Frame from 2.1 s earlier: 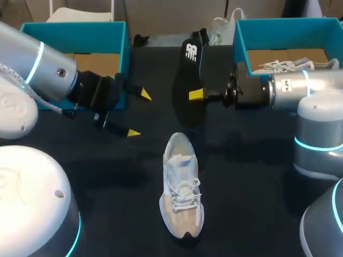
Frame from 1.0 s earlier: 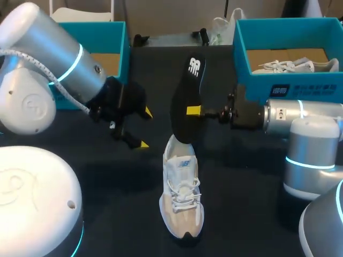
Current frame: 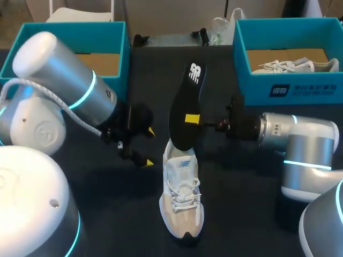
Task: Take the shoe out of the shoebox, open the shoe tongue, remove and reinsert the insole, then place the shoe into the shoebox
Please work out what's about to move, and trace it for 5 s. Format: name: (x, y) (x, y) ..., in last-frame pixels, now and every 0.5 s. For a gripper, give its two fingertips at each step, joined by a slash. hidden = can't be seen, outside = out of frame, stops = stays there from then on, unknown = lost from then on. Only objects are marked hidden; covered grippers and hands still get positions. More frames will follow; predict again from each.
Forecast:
black insole: (186, 108) (189, 108) (188, 109) (184, 109) (181, 109) (182, 111) (182, 114) (182, 117) (182, 120) (181, 125) (180, 132)
robot's left gripper: (151, 138)/(150, 164) (155, 143)/(156, 168) (156, 145)/(156, 169) (156, 145)/(156, 169) (157, 144)/(156, 169) stops
robot's right gripper: (185, 119)/(185, 119) (187, 120)/(187, 120) (186, 121)/(186, 121) (181, 122)/(181, 122) (178, 124)/(178, 124) (180, 127)/(180, 126) (182, 129)/(182, 129) (181, 131)/(181, 131) (182, 136)/(182, 136) (181, 140)/(181, 140) (180, 147)/(180, 147)

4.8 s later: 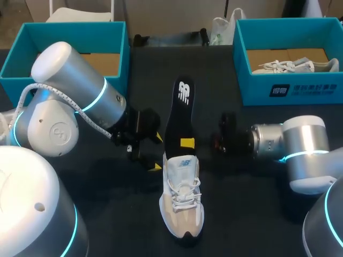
black insole: (181, 127) (180, 137) (179, 140) (179, 141) (177, 139) (175, 139) (175, 139) (178, 146) (179, 154) (179, 157) (178, 157)
robot's right gripper: (181, 142)/(181, 142) (180, 154)/(180, 153) (179, 158)/(179, 158) (180, 159)/(179, 159) (177, 157)/(177, 155) (175, 151)/(175, 148) (171, 142)/(170, 140) (172, 145)/(172, 144) (175, 157)/(175, 157) (173, 154)/(173, 153) (171, 147)/(171, 146)

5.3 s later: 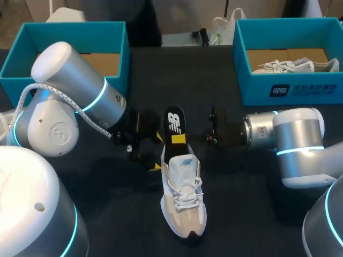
black insole: (178, 157) (181, 167) (180, 173) (180, 172) (181, 177) (183, 183) (183, 183) (184, 186) stops
robot's right gripper: (172, 141)/(172, 140) (175, 151)/(175, 151) (173, 157)/(173, 157) (171, 147)/(171, 147) (172, 149)/(172, 150) (173, 160)/(173, 160) (170, 151)/(170, 151) (172, 153)/(172, 153) (172, 159)/(173, 159) (171, 151)/(172, 151) (173, 159)/(173, 159)

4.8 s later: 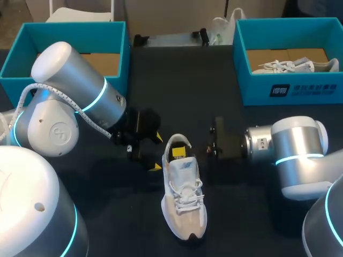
robot's left gripper: (159, 144)/(158, 168) (159, 144)/(158, 168) (153, 143)/(152, 167) (141, 137)/(141, 160) (126, 130)/(125, 153) (110, 123)/(108, 145) (92, 100)/(86, 122) (68, 74)/(56, 95) (64, 68)/(50, 87) (58, 65)/(36, 82) (58, 63)/(36, 81)
robot's right gripper: (173, 153)/(173, 153) (171, 158)/(172, 158) (171, 153)/(175, 152) (175, 149)/(179, 150) (181, 142)/(187, 144) (194, 128)/(203, 132) (200, 114)/(213, 118) (192, 112)/(196, 112) (188, 115)/(188, 115) (179, 132)/(179, 132) (177, 133)/(177, 133)

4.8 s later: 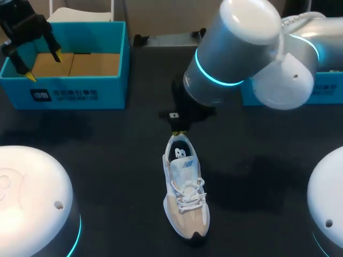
robot's right gripper: (175, 134)/(175, 134) (179, 142)/(179, 142) (183, 145)/(183, 145) (184, 156)/(184, 156) (184, 157)/(184, 157) (186, 158)/(186, 158) (189, 158)/(189, 158) (189, 163)/(189, 163) (192, 161)/(192, 161) (189, 168)/(189, 168) (189, 169)/(189, 169)

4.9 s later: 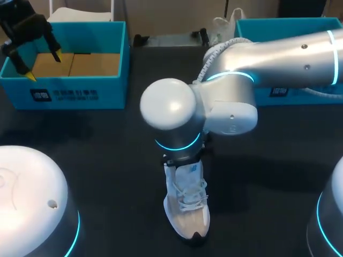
robot's right gripper: (191, 167)/(191, 167) (186, 171)/(186, 171) (188, 159)/(188, 159) (185, 161)/(185, 161) (187, 168)/(187, 168) (193, 170)/(193, 170) (183, 173)/(183, 173) (181, 170)/(181, 170) (183, 165)/(183, 165) (180, 169)/(187, 168) (168, 170)/(196, 165)

